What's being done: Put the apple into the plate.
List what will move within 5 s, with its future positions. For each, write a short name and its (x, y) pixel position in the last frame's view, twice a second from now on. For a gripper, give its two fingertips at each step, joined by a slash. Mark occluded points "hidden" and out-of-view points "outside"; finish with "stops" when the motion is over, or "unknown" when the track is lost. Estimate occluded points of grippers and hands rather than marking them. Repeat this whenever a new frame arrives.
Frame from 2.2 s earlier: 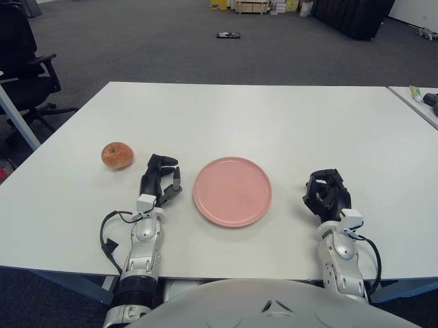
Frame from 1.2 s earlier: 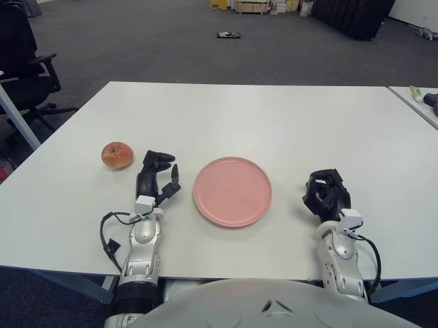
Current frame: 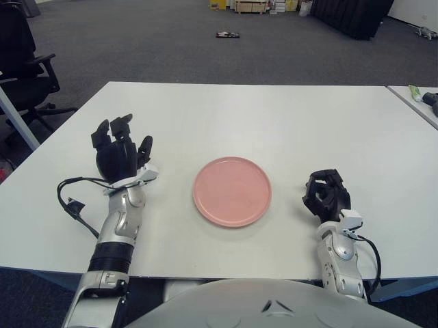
left gripper: (150, 137)/(131, 115) (152, 142)/(118, 111) (150, 149)/(114, 116) (146, 151)/(113, 121) (141, 150)/(111, 126) (138, 150)/(116, 132) (136, 150)/(120, 137) (134, 151)/(123, 139) (135, 155)/(127, 141) stops

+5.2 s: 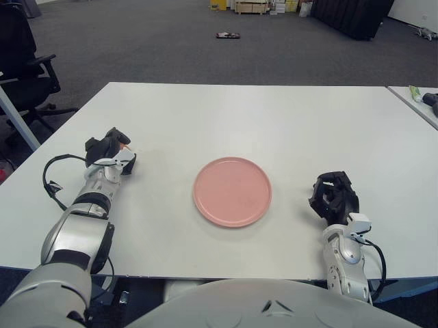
red apple: (116, 154) (119, 154) (124, 151) (130, 151) (133, 154) hidden (135, 150) (136, 149) stops
left gripper: (135, 154)/(130, 142) (136, 153)/(132, 142) (140, 151)/(137, 141) (146, 140)/(145, 132) (154, 126)/(154, 119) (163, 125)/(164, 117) (155, 133)/(156, 126) (145, 143)/(142, 124) (146, 154)/(131, 122) (152, 160)/(127, 128) (157, 159)/(130, 128)

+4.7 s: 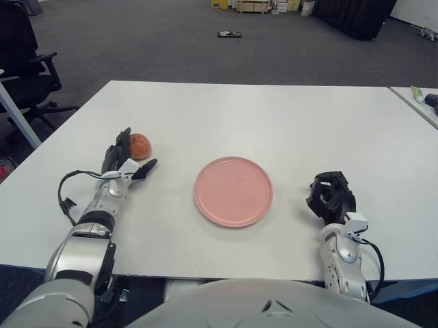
red apple: (138, 146) (138, 146) (140, 145) (144, 144) (147, 142) (147, 142) (147, 142) (146, 144) (142, 146) (138, 145) (138, 145)
left gripper: (157, 160)/(130, 128) (158, 158)/(131, 128) (162, 154)/(139, 126) (166, 152)/(148, 125) (169, 148)/(155, 123) (169, 147)/(156, 124) (168, 148)/(156, 126) (165, 150)/(155, 128) (157, 153)/(155, 133) (150, 157)/(156, 137) (149, 156)/(155, 137)
right gripper: (315, 182)/(315, 177) (316, 183)/(317, 178) (317, 184)/(318, 179) (317, 184)/(318, 179) (317, 184)/(318, 179) (318, 185)/(319, 179) (319, 185)/(320, 179) (320, 185)/(322, 180) (323, 185)/(324, 179) (326, 185)/(327, 180) (327, 185)/(328, 180)

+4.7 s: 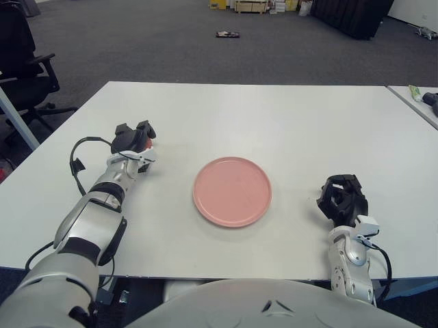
red apple: (138, 145) (138, 145) (139, 144) (147, 133) (172, 140) (201, 153) (230, 166) (246, 172) (250, 173) stops
left gripper: (149, 156)/(155, 137) (149, 156)/(156, 137) (150, 156)/(158, 136) (157, 143)/(165, 126) (179, 149)/(189, 135) (204, 160)/(216, 150) (229, 171)/(243, 164) (240, 182)/(254, 182) (241, 182)/(255, 183) (241, 180)/(254, 181) (236, 174)/(247, 165)

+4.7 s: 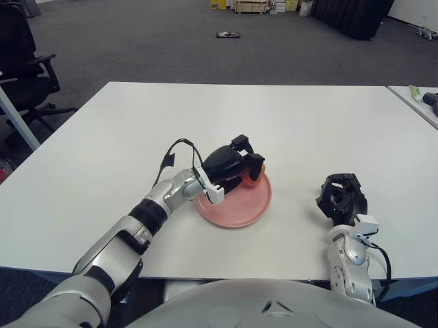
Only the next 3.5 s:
left gripper: (241, 179)/(254, 180) (233, 170)/(243, 156) (224, 162)/(232, 131) (204, 146)/(206, 111) (180, 148)/(179, 126) (166, 155)/(167, 144) (171, 159)/(172, 152) (177, 162)/(178, 156)

